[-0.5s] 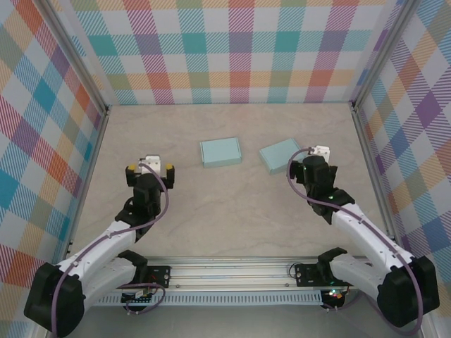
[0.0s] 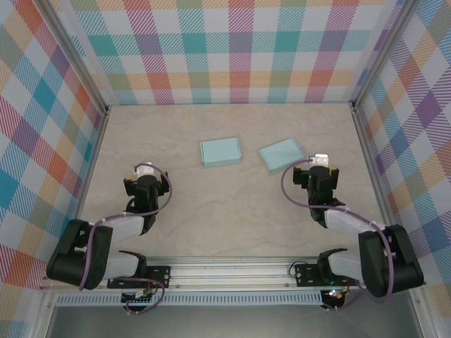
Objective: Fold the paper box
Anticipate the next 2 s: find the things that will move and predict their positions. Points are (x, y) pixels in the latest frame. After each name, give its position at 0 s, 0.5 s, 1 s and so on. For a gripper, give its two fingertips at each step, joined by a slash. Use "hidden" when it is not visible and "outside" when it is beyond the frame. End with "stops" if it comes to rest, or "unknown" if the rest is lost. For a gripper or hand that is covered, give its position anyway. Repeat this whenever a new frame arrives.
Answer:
robot's left gripper: (133, 177)/(158, 173) (140, 173)/(164, 170) (140, 166)/(164, 164) stops
robot's right gripper: (301, 167)/(327, 168) (298, 160)/(323, 158) (299, 161)/(323, 161) (295, 163)/(317, 161) (296, 162)/(319, 161)

